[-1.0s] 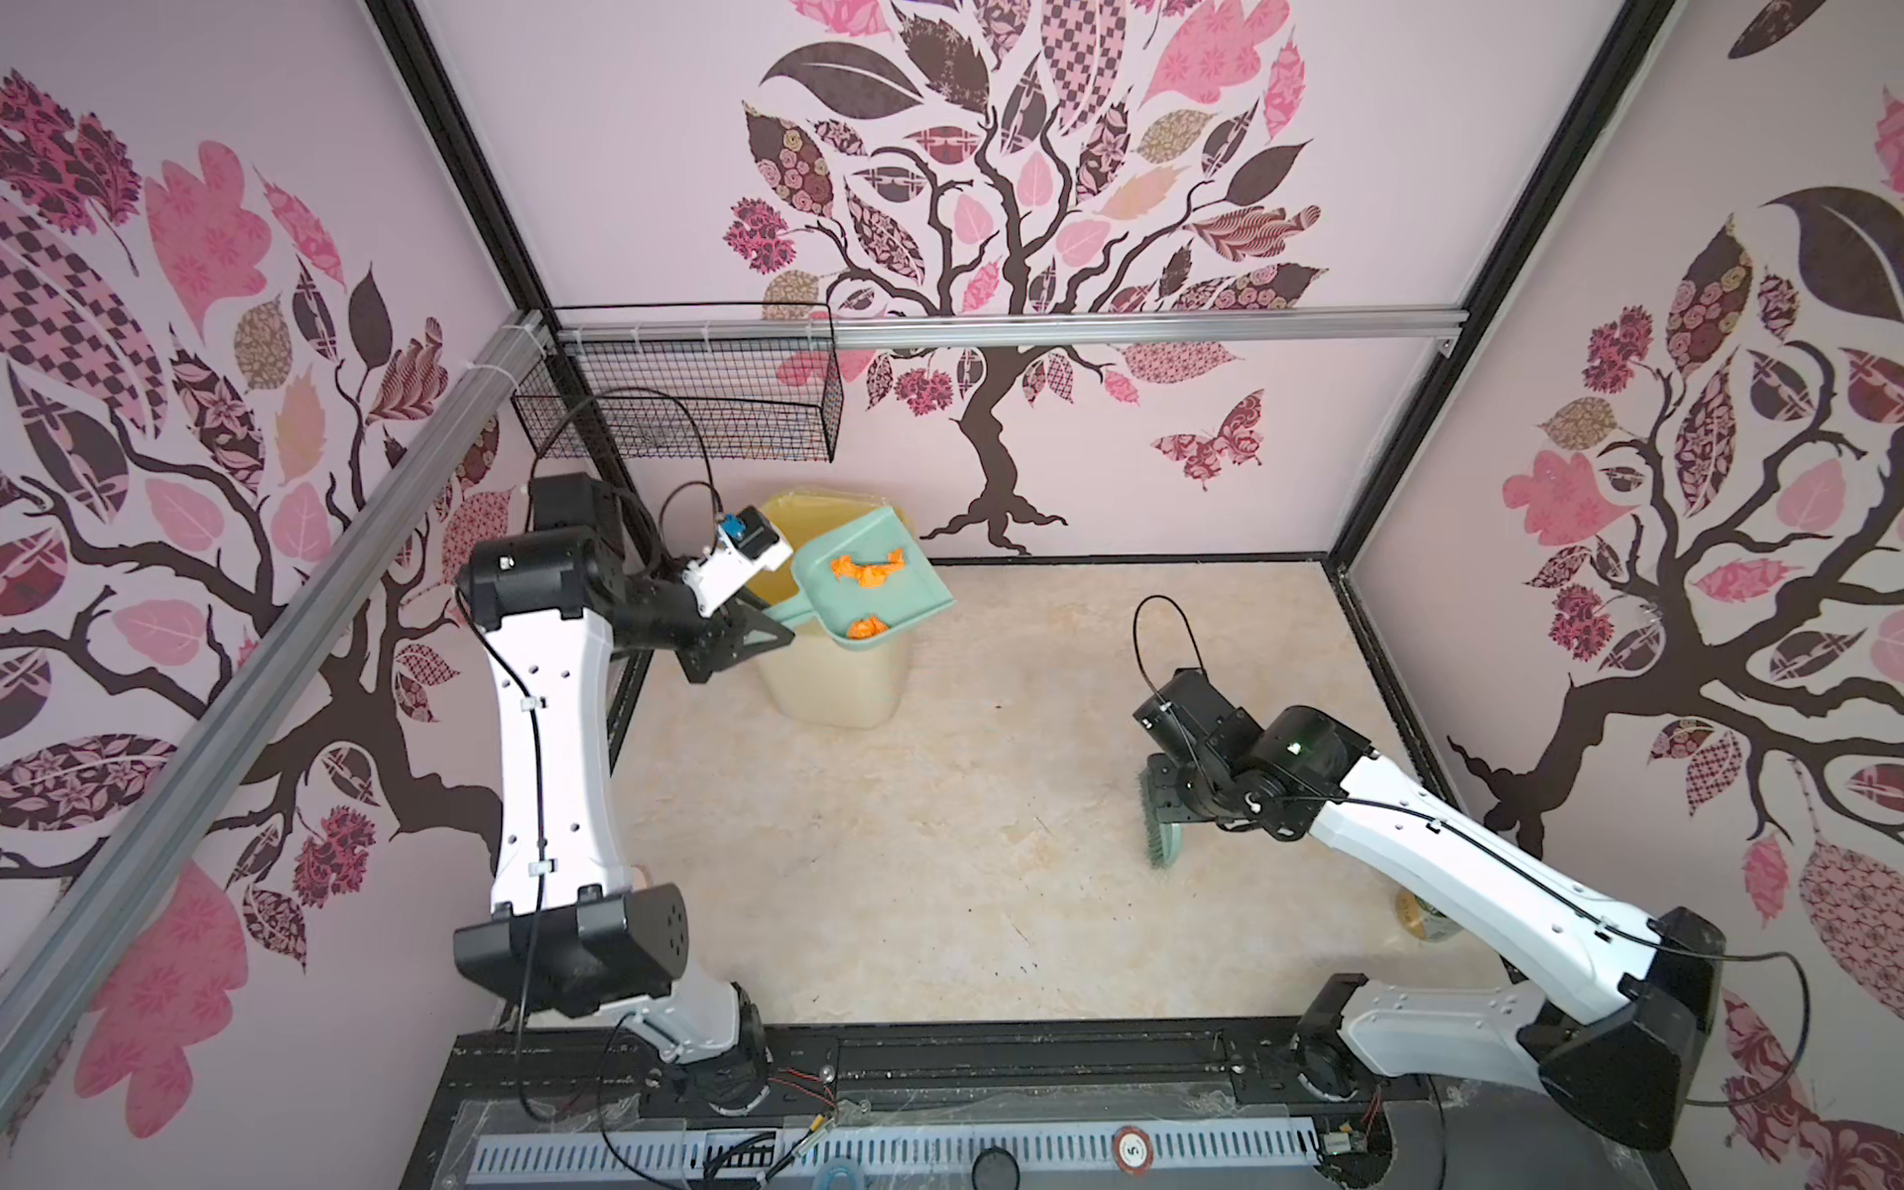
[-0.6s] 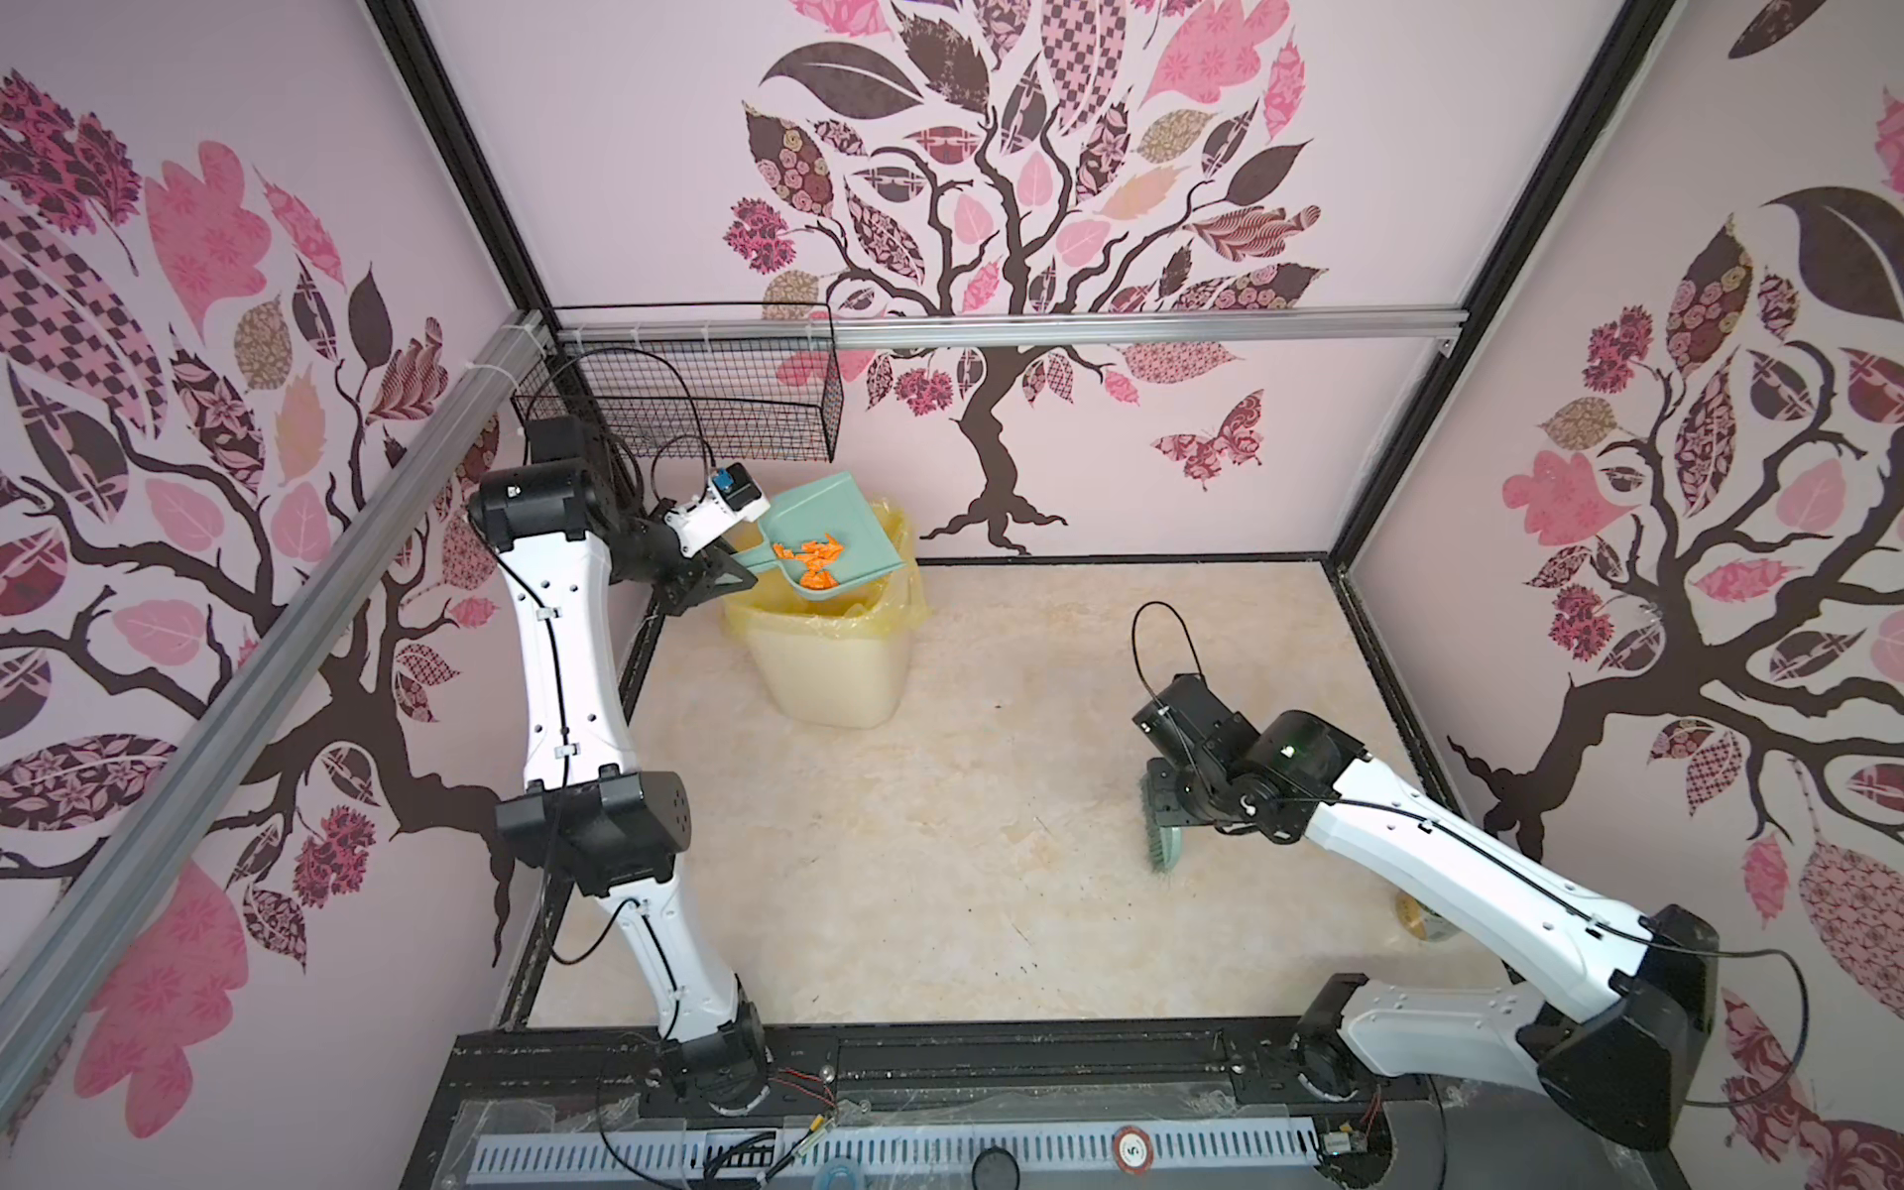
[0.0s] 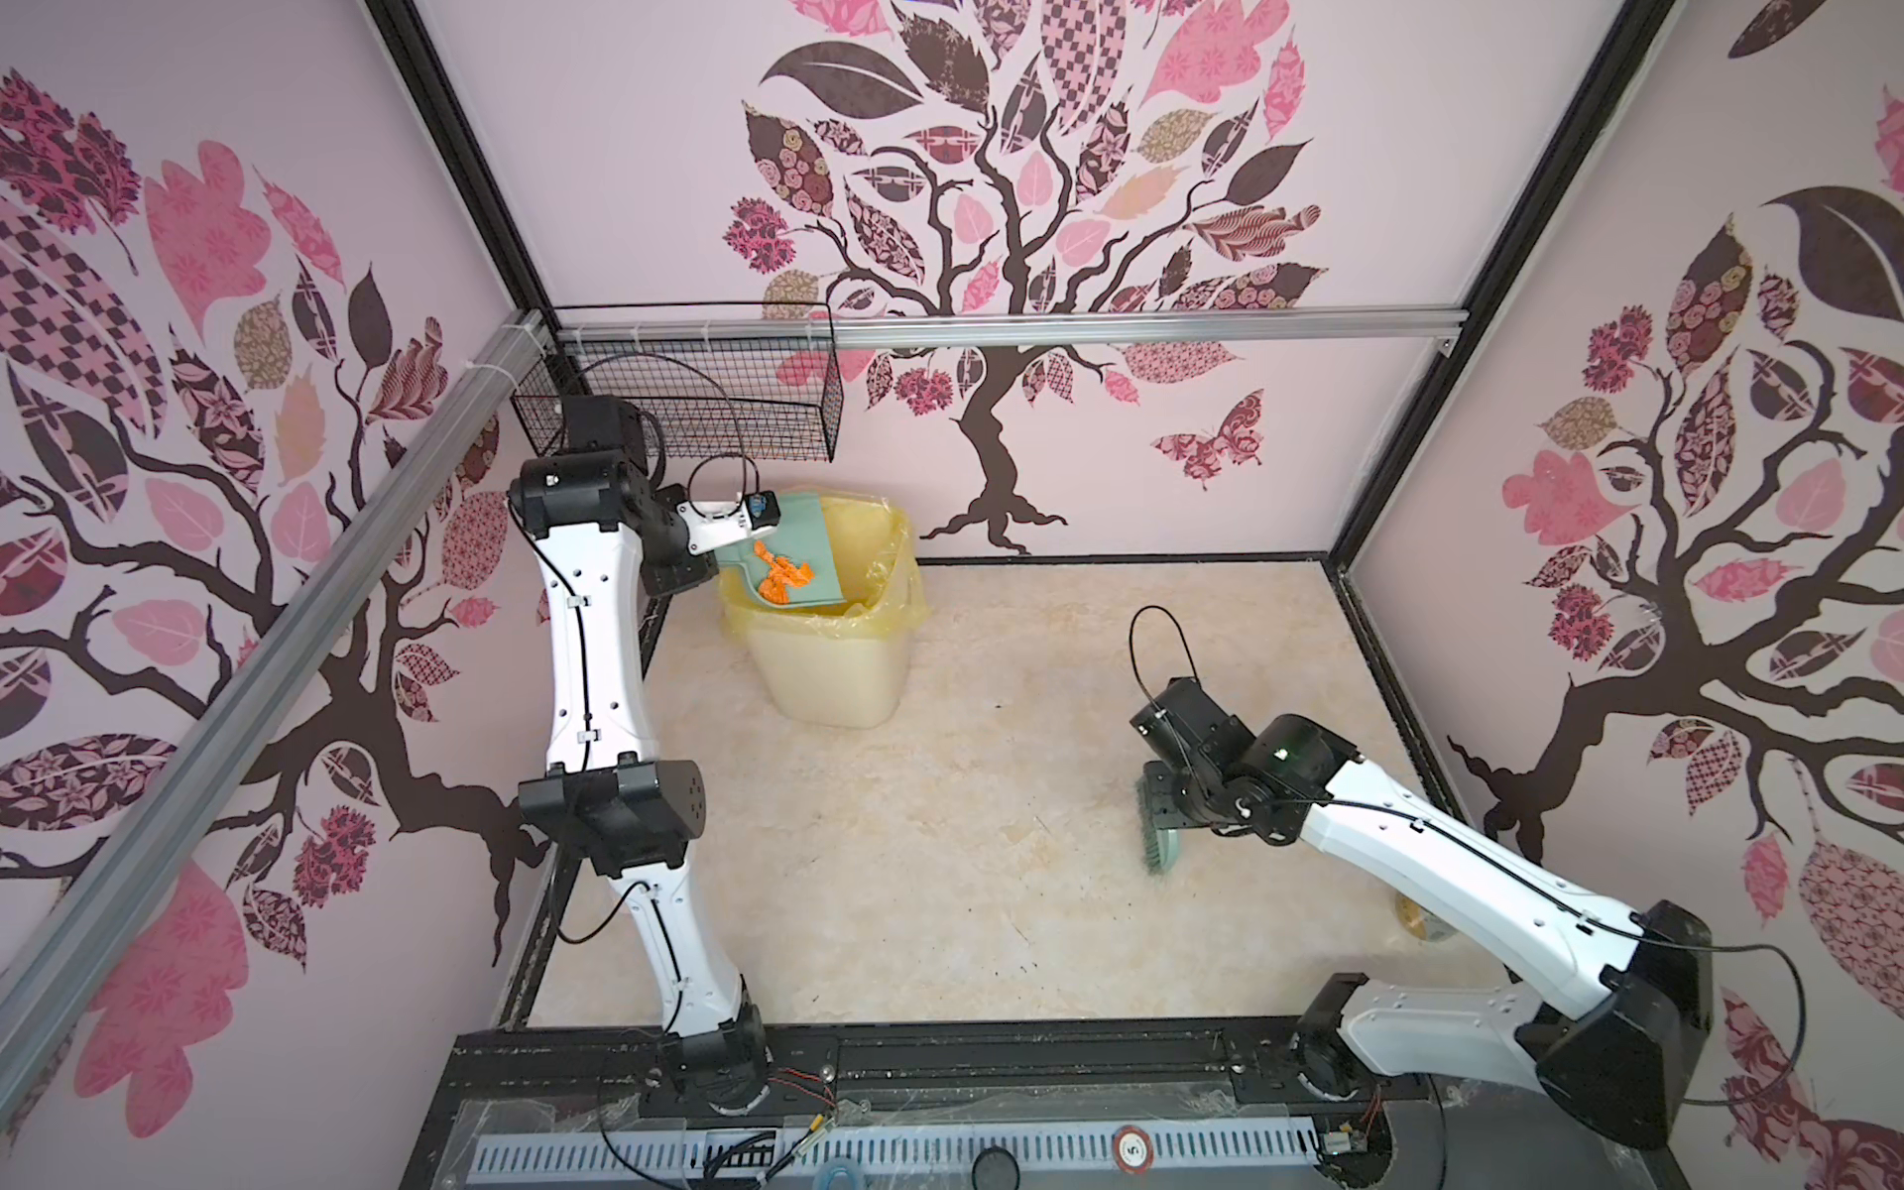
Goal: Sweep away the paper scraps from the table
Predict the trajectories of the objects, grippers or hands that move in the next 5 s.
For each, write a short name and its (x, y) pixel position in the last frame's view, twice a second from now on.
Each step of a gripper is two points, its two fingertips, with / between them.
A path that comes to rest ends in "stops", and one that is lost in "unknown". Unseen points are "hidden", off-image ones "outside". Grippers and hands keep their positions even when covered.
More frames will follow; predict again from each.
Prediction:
mint green dustpan: (785, 553) (767, 513) (817, 555) (898, 712) (945, 819) stops
green hand brush: (1160, 818) (1160, 818) hidden (1148, 708) (1139, 735) (1132, 765) stops
robot's left gripper: (696, 549)/(702, 568) (687, 506)/(687, 527) (686, 454)/(694, 479) (822, 785)/(829, 804) (880, 832)/(886, 847) (883, 838)/(889, 852) (872, 823)/(895, 879) (822, 740)/(866, 790) (738, 703)/(806, 707) (730, 723)/(794, 718) (748, 717)/(810, 715)
robot's right gripper: (1168, 794)/(1174, 793) (1167, 794)/(1172, 793) (1174, 756)/(1180, 754) (1167, 684)/(1172, 680) (1130, 743)/(1131, 738) (1121, 799)/(1125, 783) (1111, 856)/(1121, 812) (1092, 827)/(1120, 774) (1231, 689)/(1301, 685) (1231, 736)/(1305, 745) (1224, 701)/(1297, 710)

